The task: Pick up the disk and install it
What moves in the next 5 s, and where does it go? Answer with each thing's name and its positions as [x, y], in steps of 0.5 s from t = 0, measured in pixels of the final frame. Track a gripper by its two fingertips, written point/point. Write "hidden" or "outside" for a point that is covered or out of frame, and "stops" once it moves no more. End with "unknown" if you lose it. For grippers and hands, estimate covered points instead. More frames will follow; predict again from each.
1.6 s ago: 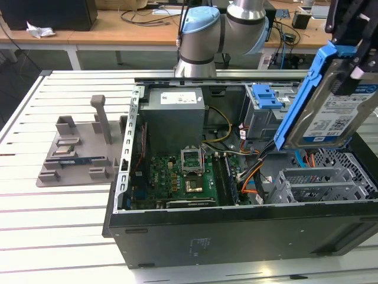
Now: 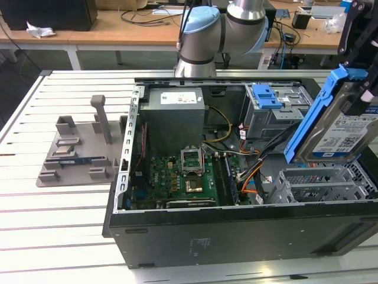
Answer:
hard disk in blue caddy: [348, 117] [351, 118] [353, 119] [355, 121] [353, 125] [350, 130] [348, 134] [344, 138] [339, 144] [334, 151] [329, 156]
gripper: [345, 101]/[356, 115] [350, 103]/[361, 117] [350, 103]/[361, 117] [350, 103]/[361, 117] [349, 104]/[360, 118] [344, 111]/[355, 125] [342, 117]/[353, 131] [340, 121]/[351, 135] [336, 128]/[346, 142] [332, 134]/[341, 148] [327, 140]/[336, 154]

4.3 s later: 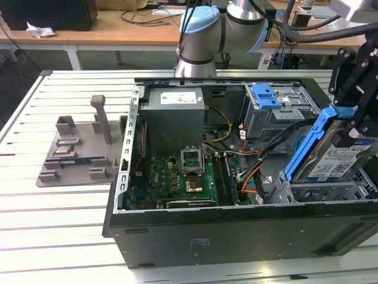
hard disk in blue caddy: [335, 149] [331, 154] [327, 157] [326, 159] [313, 177] [300, 195] stops
gripper: [333, 132]/[342, 146] [328, 139]/[337, 152] [327, 141]/[335, 155] [325, 143]/[334, 157] [325, 143]/[334, 157] [324, 141]/[335, 158] [326, 145]/[333, 155] [329, 150]/[329, 150] [330, 149]/[330, 149] [338, 145]/[338, 145] [338, 141]/[338, 141]

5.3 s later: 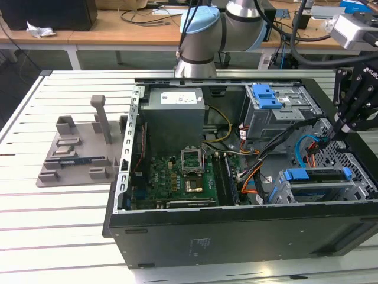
gripper: [337, 138]/[337, 139] [337, 138]/[337, 139] [337, 138]/[337, 139] [335, 136]/[339, 141] [326, 131]/[332, 139] [323, 138]/[329, 147] [323, 139]/[329, 147] [325, 142]/[327, 145] stops

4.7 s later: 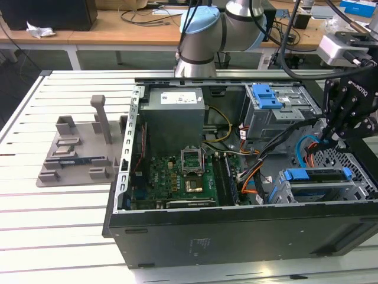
black power connector with red and orange wires: [314, 152] [315, 153] [315, 154] [316, 155] [317, 156] [318, 156] [318, 157] [320, 159] [321, 160] [322, 162] [323, 163]
blue SATA data cable: [308, 147] [309, 148] [309, 149] [310, 149] [310, 150] [311, 151] [311, 151] [312, 152] [313, 154] stops
gripper: [326, 143]/[328, 146] [327, 145]/[329, 148] [327, 147]/[329, 150] [328, 149]/[330, 152] [327, 151]/[329, 154] [327, 152]/[329, 155] [328, 155]/[330, 158] [331, 160]/[333, 163] [332, 162]/[334, 165] stops

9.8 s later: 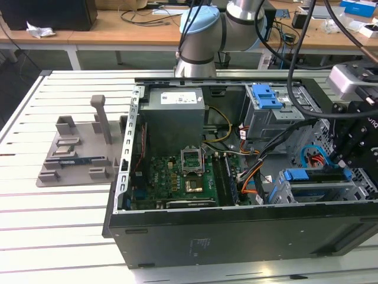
gripper: [331, 168]/[333, 171] [330, 168]/[333, 172] [334, 158]/[340, 168] [339, 149]/[343, 155] [342, 150]/[343, 150] [342, 150]/[343, 150] [342, 150]/[343, 150] [343, 150]/[344, 150] [345, 148]/[345, 149] [342, 145]/[347, 152] [335, 144]/[342, 154]

